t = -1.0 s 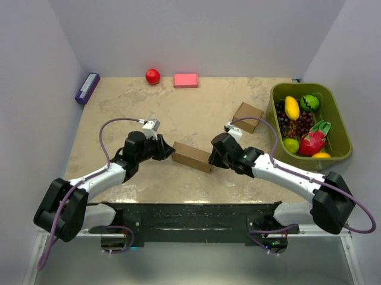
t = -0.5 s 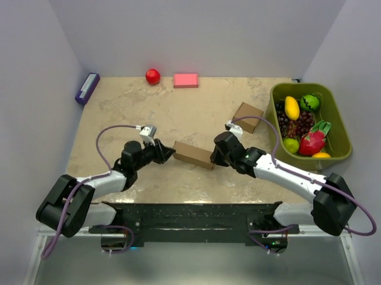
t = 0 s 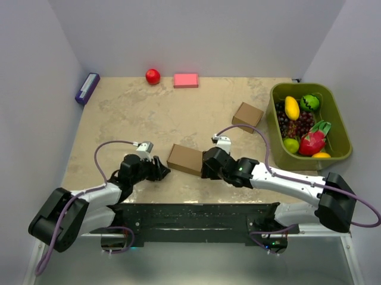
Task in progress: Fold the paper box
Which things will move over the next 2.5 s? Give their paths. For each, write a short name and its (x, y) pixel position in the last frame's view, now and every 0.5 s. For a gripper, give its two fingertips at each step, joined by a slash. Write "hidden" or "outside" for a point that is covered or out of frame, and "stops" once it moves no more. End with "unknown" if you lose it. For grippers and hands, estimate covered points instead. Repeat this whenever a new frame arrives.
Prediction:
long brown paper box: (188, 160) (190, 161) (208, 149) (224, 138) stops
robot's left gripper: (162, 168)/(170, 169) (146, 137)/(161, 137) (134, 133)/(152, 134) (132, 133)/(150, 135) (129, 130)/(147, 132) (128, 124)/(147, 128)
robot's right gripper: (202, 171)/(214, 170) (185, 171)/(197, 161) (184, 159)/(195, 149) (213, 142)/(226, 136) (206, 127)/(226, 121) (241, 108)/(263, 110)

